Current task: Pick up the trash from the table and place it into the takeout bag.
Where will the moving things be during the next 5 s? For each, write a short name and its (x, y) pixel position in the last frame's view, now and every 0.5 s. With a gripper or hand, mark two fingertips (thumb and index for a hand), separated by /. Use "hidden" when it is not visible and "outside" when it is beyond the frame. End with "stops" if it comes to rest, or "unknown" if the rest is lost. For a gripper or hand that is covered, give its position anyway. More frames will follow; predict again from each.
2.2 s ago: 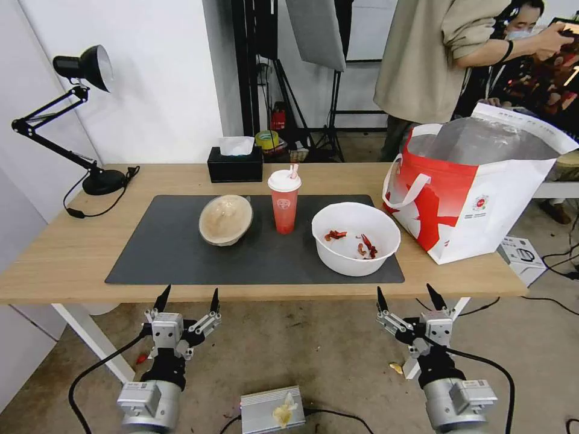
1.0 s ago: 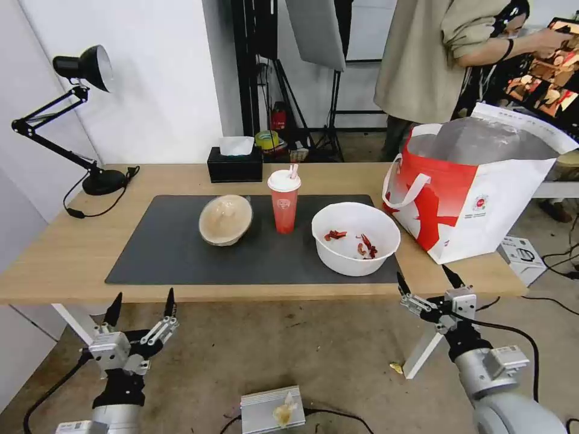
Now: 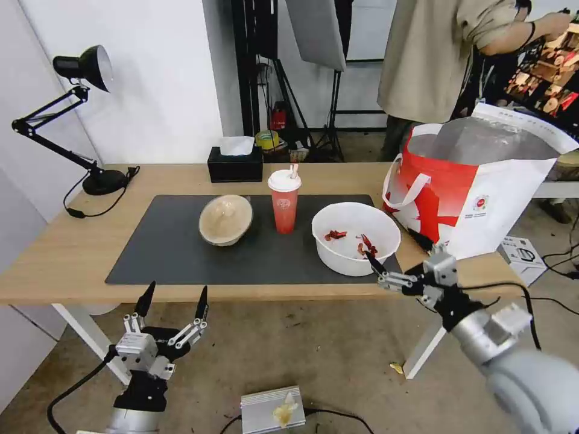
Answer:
robot's left gripper: (153, 286)/(206, 290) (158, 285)/(212, 290) (156, 284)/(209, 288) (160, 283)/(211, 287) (163, 286)/(213, 291) (160, 289)/(209, 295) (161, 292)/(209, 297) (164, 294)/(211, 299) stops
robot's right gripper: (410, 231)/(367, 253) (389, 200)/(351, 227) (361, 187)/(330, 214) (350, 210)/(323, 233) (349, 225)/(322, 245) (346, 230)/(318, 248) (344, 234)/(316, 253) (341, 235)/(314, 253) (338, 239)/(316, 254) (328, 246)/(321, 251) (324, 250)/(324, 250)

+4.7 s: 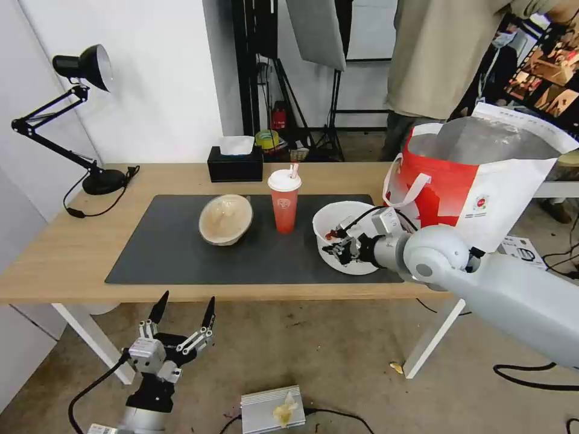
white plastic bowl with food scraps: (356, 238) (356, 238) (366, 239) (361, 220) (362, 198) (375, 170) (392, 143) (426, 117) (460, 90) (489, 81) (505, 89)
robot's left gripper: (166, 295)/(214, 300) (165, 295)/(212, 300) (161, 296)/(209, 302) (164, 298)/(213, 304) (166, 299)/(215, 306) (167, 299)/(217, 307) (170, 300)/(220, 309) (172, 304)/(221, 313) (175, 306)/(224, 316) stops
robot's right gripper: (325, 248)/(324, 249) (326, 249)/(326, 249) (333, 245)/(333, 246) (331, 237)/(331, 237) (321, 228)/(320, 228) (330, 200)/(330, 201) (348, 179)/(348, 179) (378, 144)/(377, 144) (410, 115)/(410, 115) (437, 105)/(437, 106) (453, 110)/(453, 110)

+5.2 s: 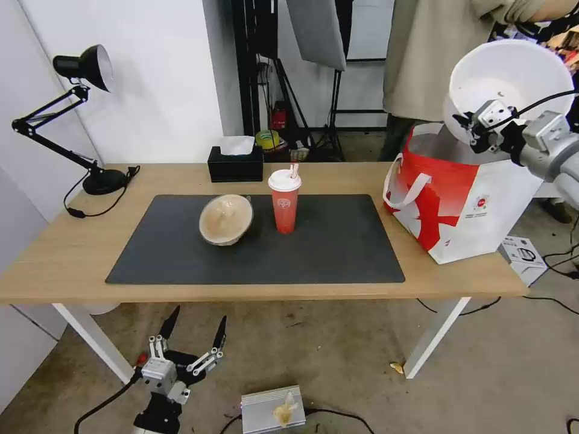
white plastic bowl with food scraps: (509, 94) (507, 108) (495, 120) (484, 128) stops
robot's left gripper: (177, 310)/(225, 320) (178, 312)/(225, 322) (181, 314)/(228, 324) (181, 315)/(227, 324) (182, 315)/(228, 324) (181, 315)/(227, 324) (179, 314)/(226, 324) (180, 315)/(227, 324) (178, 314)/(225, 324) (171, 312)/(219, 321) (166, 303)/(216, 312)
robot's right gripper: (456, 115)/(456, 116) (457, 127)/(457, 127) (456, 133)/(456, 133) (458, 129)/(446, 141) (473, 118)/(439, 149) (482, 108)/(444, 142) (490, 89)/(447, 126) (484, 103)/(442, 141) (493, 110)/(447, 147) (456, 138)/(408, 170) (466, 181)/(412, 199)

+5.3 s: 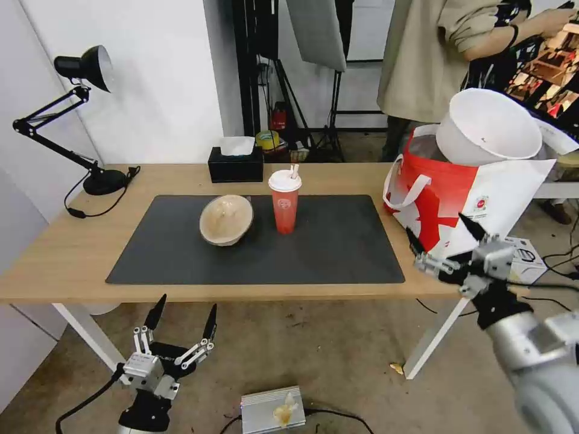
person's hand: (565, 9)/(575, 14) (555, 15)/(567, 19) (552, 17)/(564, 21) (553, 18)/(564, 22) (556, 21)/(567, 26) (560, 24)/(570, 30) (563, 26)/(572, 32) (565, 26)/(574, 33) (568, 27)/(576, 34) stops
robot's left gripper: (164, 299)/(216, 308) (166, 297)/(218, 306) (162, 294)/(213, 303) (161, 294)/(212, 303) (158, 297)/(209, 306) (152, 303)/(204, 312) (145, 309)/(196, 317) (147, 313)/(196, 320) (145, 315)/(194, 321) stops
robot's right gripper: (461, 214)/(409, 228) (444, 246)/(393, 259) (433, 254)/(383, 268) (431, 254)/(383, 268) (420, 255)/(374, 270) (395, 237)/(356, 253) (359, 239)/(327, 254) (341, 228)/(311, 243) (328, 223)/(299, 237) (318, 220)/(290, 233) (312, 212)/(284, 225)

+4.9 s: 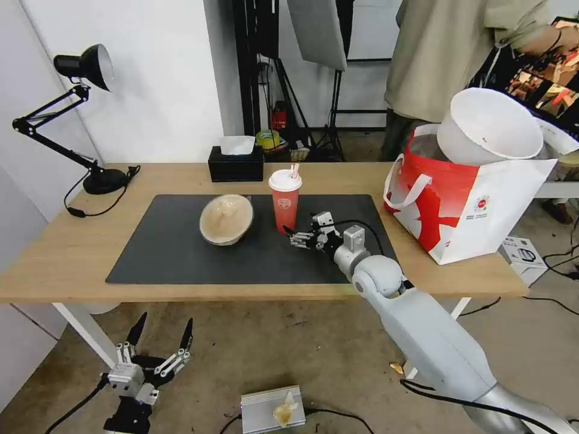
red drink cup with white lid and straw: (285, 200) (285, 200) (285, 200) (285, 200) (286, 199) (287, 198) (290, 197) (293, 194) (296, 183) (309, 150) (336, 112)
robot's right gripper: (312, 214)/(284, 227) (311, 208)/(283, 221) (306, 208)/(279, 220) (302, 209)/(275, 221) (301, 207)/(274, 219) (303, 206)/(276, 218) (296, 205)/(277, 214) (290, 209)/(284, 212) (293, 197)/(292, 198) (300, 167)/(299, 168) (325, 138)/(323, 139)

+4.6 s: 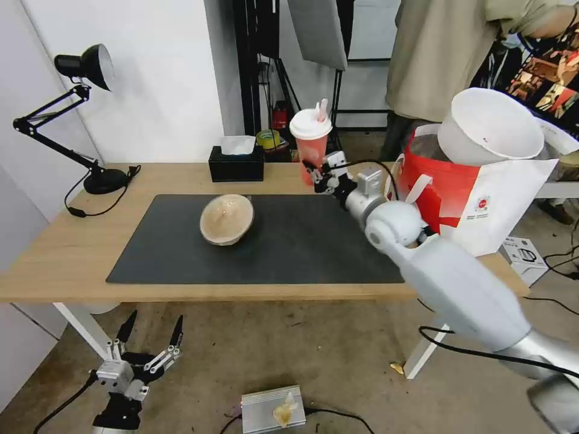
white plastic bowl with food scraps: (489, 128) (489, 128) (489, 128) (489, 128) (489, 128) (489, 128) (489, 128) (489, 128) (486, 125) (482, 122) (479, 119)
red drink cup with white lid and straw: (311, 144) (342, 104) (401, 67) (455, 44) (483, 49) (482, 64) (472, 80) (462, 97) (461, 110) (462, 121) (463, 130)
robot's left gripper: (134, 314)/(182, 319) (130, 310)/(179, 316) (138, 315)/(187, 324) (142, 311)/(191, 322) (147, 309)/(196, 323) (154, 309)/(202, 325) (158, 311)/(206, 327) (155, 314)/(203, 330) (156, 316)/(204, 332) stops
robot's right gripper: (304, 163)/(302, 163) (334, 123)/(332, 124) (381, 89)/(379, 90) (444, 69)/(442, 71) (486, 64)/(484, 66) (487, 76)/(485, 78) (471, 89)/(470, 91) (469, 91)/(468, 93) (482, 95)/(481, 97) (486, 108)/(485, 110) (473, 120)/(473, 122)

